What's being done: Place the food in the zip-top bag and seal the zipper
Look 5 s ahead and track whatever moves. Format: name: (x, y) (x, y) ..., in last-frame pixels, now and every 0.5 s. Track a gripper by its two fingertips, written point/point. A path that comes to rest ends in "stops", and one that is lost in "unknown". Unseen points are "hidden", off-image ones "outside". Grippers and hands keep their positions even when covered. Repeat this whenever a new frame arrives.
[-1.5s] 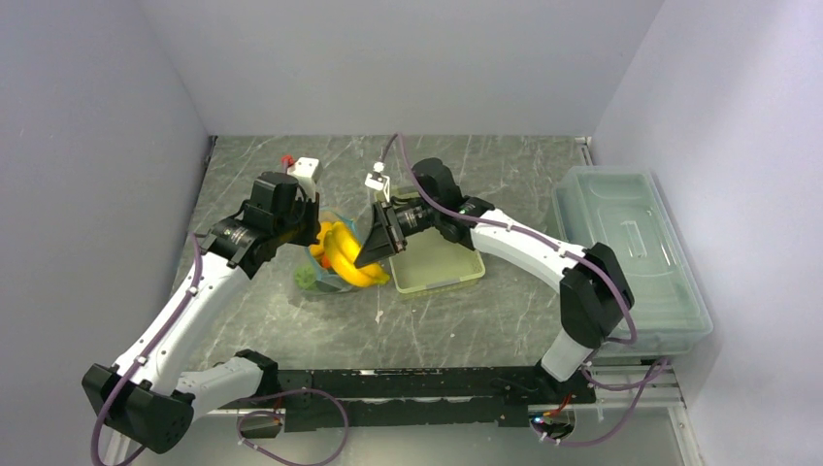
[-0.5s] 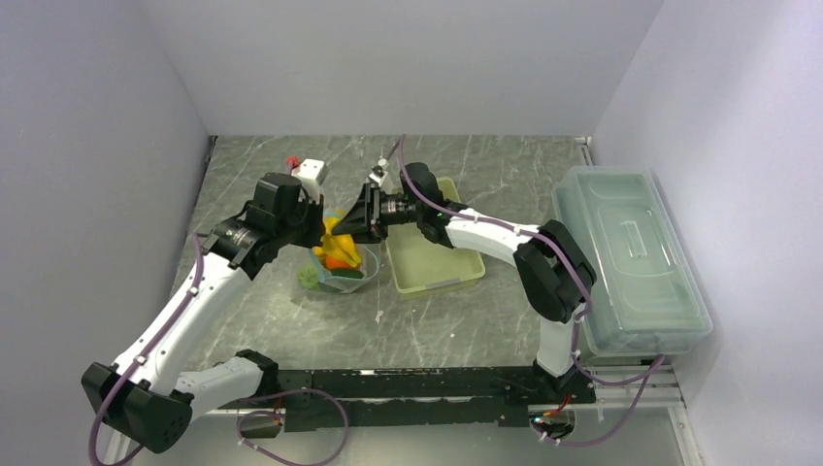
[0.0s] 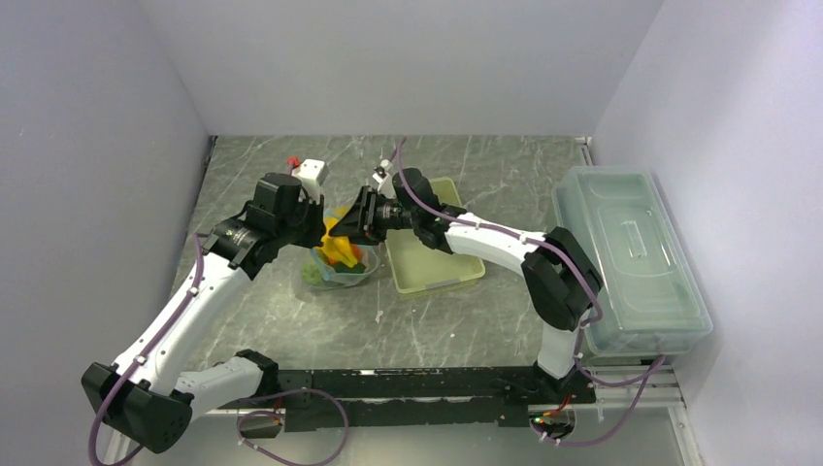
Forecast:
yellow banana bunch: (337, 242) (333, 244) (330, 246) (329, 246) (329, 246) (329, 246) (331, 245) (340, 246) (347, 249) (345, 251) (345, 264)
orange fruit: (347, 252) (347, 255) (346, 257) (346, 257) (346, 257) (346, 257) (350, 256) (362, 247) (365, 248) (362, 253) (356, 248)
dark green avocado: (350, 268) (347, 271) (345, 274) (345, 274) (345, 274) (345, 274) (343, 277) (353, 279) (360, 279) (360, 283) (364, 272)
light green vegetable: (312, 274) (310, 276) (308, 278) (307, 278) (307, 278) (307, 278) (315, 282) (339, 286) (346, 289) (341, 292) hidden
robot's left gripper: (325, 230)/(325, 230) (325, 230)/(325, 230) (324, 230)/(324, 230) (324, 230)/(324, 230) (324, 230)/(324, 230) (324, 230)/(324, 230) (324, 230)/(324, 230) (336, 232)/(336, 232) (333, 235)/(349, 236) (325, 222)/(348, 222) (296, 206)/(327, 209)
robot's right gripper: (331, 233)/(338, 238) (328, 230)/(341, 238) (332, 228)/(346, 232) (349, 230)/(364, 229) (362, 246)/(379, 243) (366, 255)/(384, 251) (367, 247)/(367, 247) (350, 227)/(350, 227) (353, 237)/(353, 236) (361, 244)/(361, 244) (355, 232)/(355, 231)

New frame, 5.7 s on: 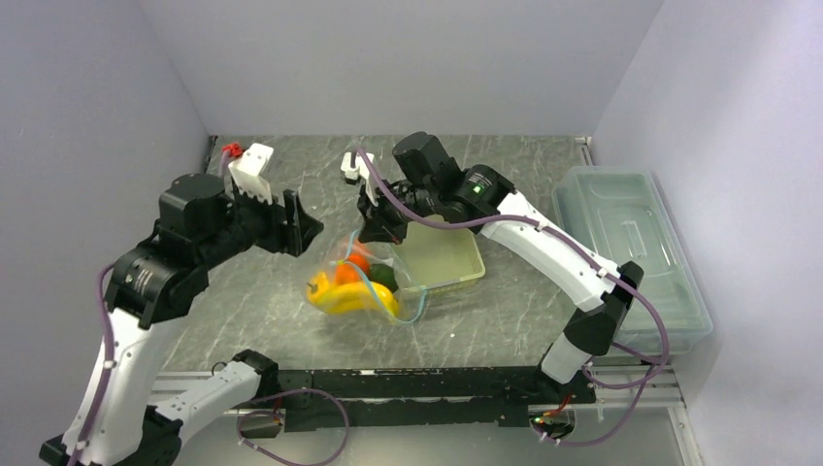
clear zip-top bag with blue zipper: (364, 282) (373, 291) (370, 289) (368, 287) (369, 285) (366, 276) (360, 258) (356, 244) (351, 240) stops
yellow banana bunch: (358, 297) (368, 308) (366, 306) (368, 304) (371, 302) (365, 295) (366, 273) (368, 258) (365, 254) stops
orange fruit: (351, 270) (357, 274) (356, 273) (356, 274) (354, 276) (350, 271) (339, 265) (339, 257) stops
yellow bell pepper: (321, 288) (332, 304) (331, 305) (328, 302) (328, 304) (323, 299) (330, 297) (348, 288) (357, 283) (361, 278) (362, 278)
robot's left gripper: (292, 213)/(322, 224) (328, 257)/(343, 289) (339, 264)/(349, 294) (348, 269)/(350, 278) (352, 264)/(352, 264) (343, 247)/(343, 247) (340, 231)/(340, 231) (342, 212)/(342, 212) (340, 202)/(340, 202) stops
robot's right gripper: (360, 239)/(360, 238) (366, 250)/(366, 250) (359, 247)/(359, 247) (357, 248)/(357, 248) (359, 243)/(359, 243) (371, 245)/(377, 229) (385, 218)/(400, 198) (357, 239)/(374, 215) (335, 239)/(359, 214) (326, 226)/(354, 205) (342, 209)/(342, 209)

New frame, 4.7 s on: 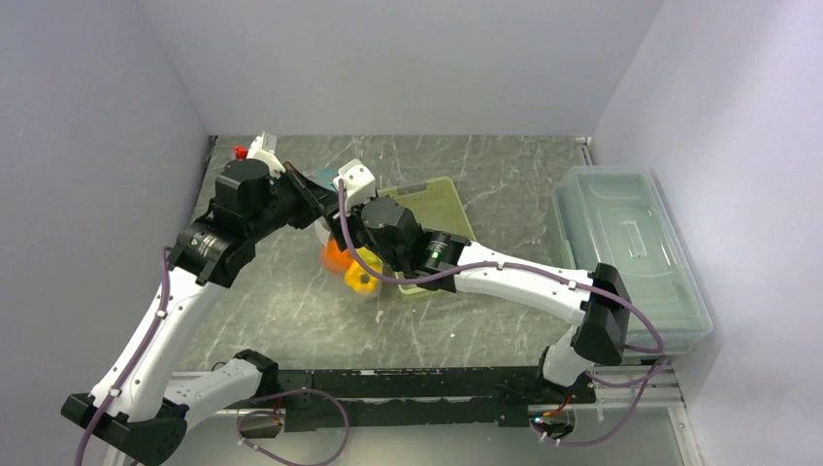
clear zip-top bag with blue zipper: (350, 237) (350, 238) (360, 251) (375, 257) (382, 269) (378, 285) (377, 288) (372, 287) (360, 285) (350, 280) (343, 279)
yellow banana bunch: (366, 250) (365, 250) (368, 252) (376, 252) (378, 262) (374, 281) (370, 284) (366, 284) (358, 281) (352, 275) (348, 273)
orange fruit: (337, 256) (334, 259) (344, 268) (365, 282) (378, 299) (383, 316) (381, 319) (379, 318) (376, 314) (372, 305) (370, 303)
yellow bell pepper: (363, 277) (361, 278) (375, 282) (400, 285) (413, 293) (417, 301) (415, 299) (411, 297) (403, 291) (395, 280) (390, 277)
dark green avocado: hidden hidden hidden hidden hidden (348, 314) (346, 310) (343, 311) (337, 310) (333, 306) (331, 306)
robot's left gripper: (342, 197)/(342, 197) (344, 200)/(344, 200) (329, 204)/(348, 190) (316, 197)/(345, 196) (330, 205)/(355, 226) (354, 224)/(366, 255) (362, 245)/(366, 265) (365, 255)/(365, 255) (360, 256)/(360, 256) (356, 250)/(356, 250) (353, 247)/(353, 247)
robot's right gripper: (329, 219)/(349, 204) (342, 209)/(342, 209) (347, 222)/(347, 222) (359, 225)/(359, 225) (377, 245)/(377, 245) (369, 265)/(369, 265) (371, 265)/(371, 265) (373, 266)/(371, 261) (386, 262)/(383, 233) (383, 271)/(385, 246) (385, 280)/(388, 257)

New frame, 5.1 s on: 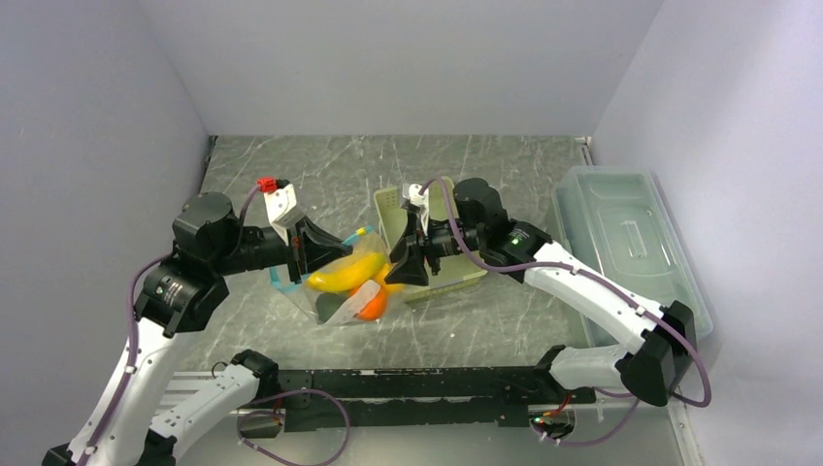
clear zip-top bag with blue zipper: (341, 279) (344, 282) (349, 284) (352, 286) (353, 285) stops
yellow banana bunch: (347, 273) (348, 277) (348, 281) (349, 282) stops
orange fruit: (369, 303) (369, 308) (370, 313) (370, 316) (369, 313) (370, 312) (375, 315) stops
yellow bell pepper: (388, 277) (392, 281) (395, 287) (397, 289) (397, 287) (398, 286) (402, 289) stops
robot's left gripper: (352, 248)/(352, 248) (348, 247)/(348, 247) (350, 248)/(350, 248) (355, 254)/(355, 254) (355, 255)/(355, 255) (355, 255)/(355, 255) (352, 240)/(357, 264) (362, 224)/(367, 252) (367, 233)/(369, 246) (369, 242)/(369, 246) (368, 242)/(369, 248)
robot's right gripper: (385, 279)/(387, 261) (391, 279)/(392, 267) (389, 249)/(393, 215) (371, 255)/(368, 221) (362, 264)/(359, 247) (360, 257)/(360, 257) stops

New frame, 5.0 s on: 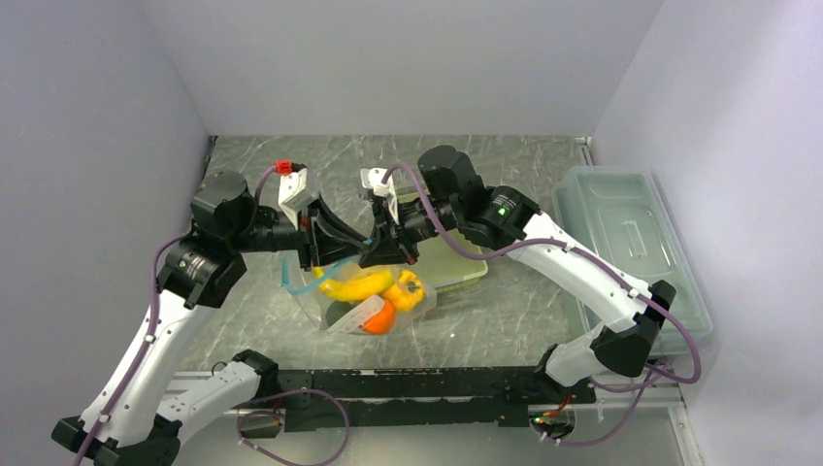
clear zip-top bag with blue zipper: (359, 286) (363, 284) (367, 282) (383, 276) (402, 268) (411, 252) (415, 240) (415, 229) (415, 220) (418, 214) (423, 203)
yellow banana bunch: (355, 284) (358, 282) (361, 280) (374, 275) (389, 269) (398, 257) (400, 246) (401, 235) (405, 224) (408, 217) (415, 208)
orange fruit: (377, 317) (380, 314) (383, 312) (400, 304) (421, 295) (433, 279) (437, 266) (436, 252) (437, 240) (441, 235) (448, 228)
yellow bell pepper: (405, 291) (408, 289) (411, 286) (425, 277) (442, 266) (449, 249) (449, 236) (447, 223) (446, 213) (448, 207) (456, 201)
dark green avocado: (339, 314) (342, 311) (345, 308) (361, 304) (381, 300) (395, 287) (400, 275) (401, 263) (403, 254) (406, 247) (412, 240)
robot's left gripper: (368, 242)/(369, 248) (369, 245)/(369, 245) (367, 244)/(367, 244) (367, 244)/(367, 244) (365, 248)/(365, 248) (363, 249)/(363, 249) (363, 249)/(363, 249) (362, 247)/(362, 247) (361, 247)/(361, 247) (355, 247)/(355, 247) (352, 243)/(352, 244)
robot's right gripper: (359, 264)/(359, 263) (359, 263)/(359, 263) (363, 256)/(363, 256) (375, 247)/(375, 247) (399, 229)/(399, 229) (411, 210)/(411, 210) (421, 192)/(421, 192) (430, 181)/(430, 181) (439, 171)/(440, 171) (449, 161)/(450, 161) (450, 161)/(450, 161)

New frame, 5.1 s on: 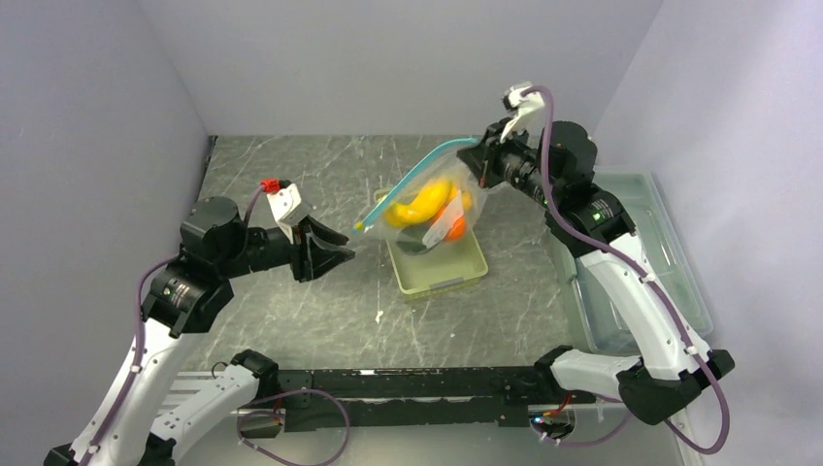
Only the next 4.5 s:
clear zip-top bag with blue zipper: (426, 200) (441, 179) (432, 188) (405, 207) (393, 219) (384, 227) (386, 233) (384, 233) (376, 228) (349, 210)
yellow banana bunch: (418, 205) (433, 177) (420, 190) (391, 208) (378, 221) (370, 230) (372, 234) (373, 235) (368, 230) (344, 218)
orange fruit: (450, 225) (462, 201) (452, 210) (410, 239) (397, 251) (385, 262) (391, 266) (400, 262) (396, 255) (374, 236)
yellow bell pepper: (459, 200) (486, 182) (476, 188) (441, 221) (429, 232) (418, 240) (419, 240) (425, 235) (415, 228) (383, 212)
dark green avocado: (414, 238) (429, 202) (418, 214) (378, 235) (367, 245) (352, 257) (356, 264) (361, 264) (356, 261) (336, 250)
robot's left gripper: (348, 240)/(354, 253) (340, 223)/(356, 248) (340, 204)/(363, 238) (349, 186)/(372, 219) (348, 177)/(372, 212) (349, 177)/(372, 213) (360, 194)/(375, 231) (368, 219)/(373, 233) (369, 224)/(369, 224) (348, 204)/(348, 204)
robot's right gripper: (459, 151)/(459, 151) (457, 144)/(457, 144) (438, 157)/(438, 157) (413, 170)/(413, 170) (387, 190)/(387, 190) (378, 193)/(378, 193) (378, 201)/(378, 201) (382, 201)/(382, 201) (384, 197)/(385, 193) (397, 184)/(416, 163)

